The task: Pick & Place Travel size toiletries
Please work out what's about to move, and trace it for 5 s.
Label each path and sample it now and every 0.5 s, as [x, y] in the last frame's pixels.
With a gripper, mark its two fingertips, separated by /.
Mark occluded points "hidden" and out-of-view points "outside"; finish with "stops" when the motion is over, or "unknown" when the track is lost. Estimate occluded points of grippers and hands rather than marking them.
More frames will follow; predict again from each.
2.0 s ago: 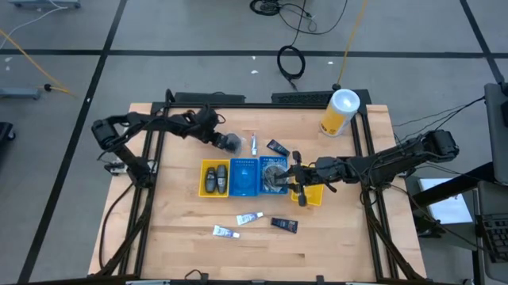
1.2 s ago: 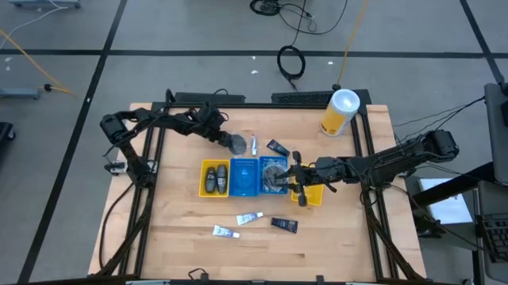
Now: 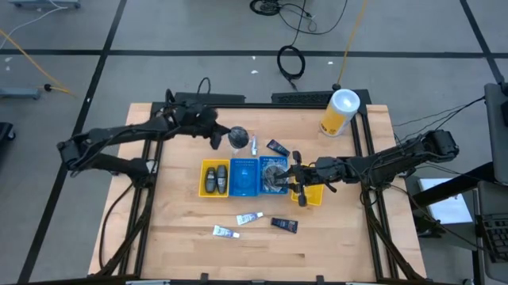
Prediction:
round gray pad in clear wrapper: [238, 139] [244, 156] [250, 166] [260, 172] [268, 172] [269, 172] [269, 170] [269, 169] [270, 170] [272, 172] [273, 174]
robot's left gripper: [230, 131]/[230, 131] [236, 149]/[236, 149] [240, 161]/[240, 161] [254, 168]/[254, 168] [260, 167]/[260, 167] [262, 167]/[262, 167] [259, 157]/[259, 159] [252, 154]/[255, 160] [252, 156]/[255, 162] stops
robot's right gripper: [275, 184]/[274, 178] [273, 178]/[273, 173] [272, 174]/[272, 168] [272, 172]/[272, 166] [272, 176]/[272, 166] [272, 173]/[272, 169] [272, 168]/[272, 167] [274, 168]/[274, 167] [272, 171]/[272, 170] [278, 169]/[279, 169] [279, 172]/[279, 171]

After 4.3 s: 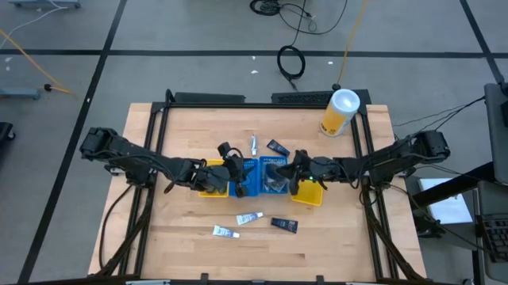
robot's right gripper: [276, 170]/[277, 169] [279, 170]/[279, 170] [279, 172]/[279, 171] [276, 175]/[277, 173] [275, 175]/[276, 171] [277, 164]/[278, 160] [285, 153]/[287, 149] [286, 146]/[289, 143] [288, 146]/[292, 142] [282, 147]/[286, 142] [284, 149]/[288, 144]

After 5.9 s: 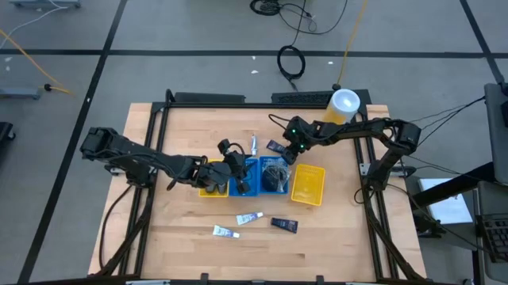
dark navy tube: [278, 148] [276, 144] [275, 140] [272, 139] [270, 146] [270, 153] [273, 156] [274, 159] [272, 160] [271, 160] [264, 164]
robot's right gripper: [283, 153]/[287, 149] [284, 153]/[287, 150] [282, 145]/[284, 142] [279, 146]/[281, 142] [278, 154]/[280, 148] [279, 158]/[280, 152] [281, 162]/[283, 156] [281, 164]/[283, 158] [280, 166]/[281, 159] stops

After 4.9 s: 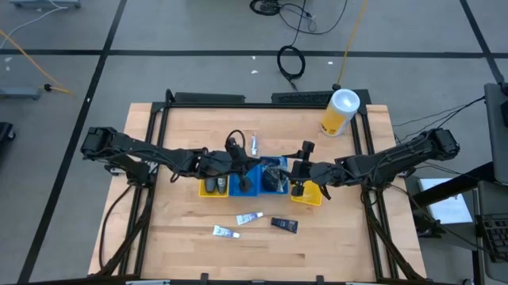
dark navy tube: [268, 162] [252, 174] [237, 172] [237, 174] [237, 177] [238, 180] [244, 183] stops
robot's left gripper: [260, 161]/[260, 161] [249, 172]/[249, 172] [231, 171]/[231, 171] [232, 171]/[232, 171] [235, 169]/[235, 169] [236, 165]/[238, 169] [239, 164]/[242, 170] [242, 167]/[245, 174] stops
robot's right gripper: [279, 169]/[283, 157] [280, 168]/[282, 157] [280, 168]/[282, 158] [280, 169]/[282, 158] [279, 180]/[280, 170] [282, 200]/[282, 189] [287, 226]/[284, 216] [283, 233]/[281, 223] [275, 231]/[274, 221] stops

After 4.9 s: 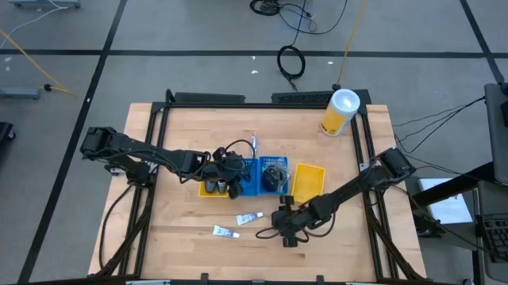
dark navy tube: [284, 224] [283, 220] [282, 217] [280, 205] [273, 181] [270, 160] [270, 150] [268, 147] [265, 146] [262, 148] [259, 150]
robot's left gripper: [242, 168]/[245, 175] [242, 168]/[245, 175] [242, 168]/[245, 175] [249, 167]/[252, 174] [257, 165]/[259, 172] [259, 164]/[261, 171] [260, 156]/[263, 164] stops
robot's right gripper: [276, 228]/[276, 219] [277, 227]/[277, 219] [276, 225]/[276, 219] [272, 206]/[273, 199] [262, 182]/[264, 175] [260, 162]/[263, 155] [267, 148]/[269, 142] [261, 144]/[264, 138] [260, 144]/[262, 139] [256, 145]/[259, 139] [255, 149]/[257, 143]

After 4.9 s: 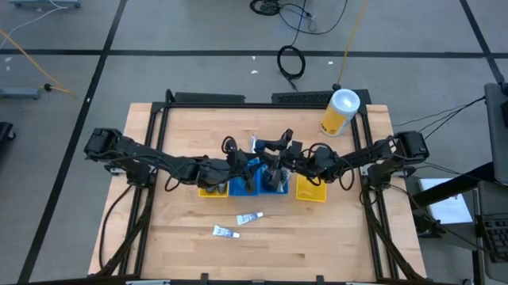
dark navy tube: [260, 150] [259, 150] [258, 150] [251, 152] [245, 155] [242, 160] [239, 165] stops
robot's left gripper: [261, 154]/[265, 161] [261, 156]/[264, 160] [261, 158]/[261, 158] [252, 157]/[252, 157] [234, 159]/[234, 159] [232, 173]/[232, 173] [234, 176]/[234, 176] [233, 175]/[234, 176] [233, 181]/[235, 186] [227, 218]/[227, 225] [223, 227]/[223, 234]
robot's right gripper: [255, 148]/[257, 142] [255, 151]/[256, 145] [254, 153]/[256, 145] [253, 155]/[256, 147] [259, 155]/[261, 146] [262, 158]/[264, 149] [260, 161]/[262, 152] [259, 162]/[261, 153] [259, 163]/[261, 154] stops

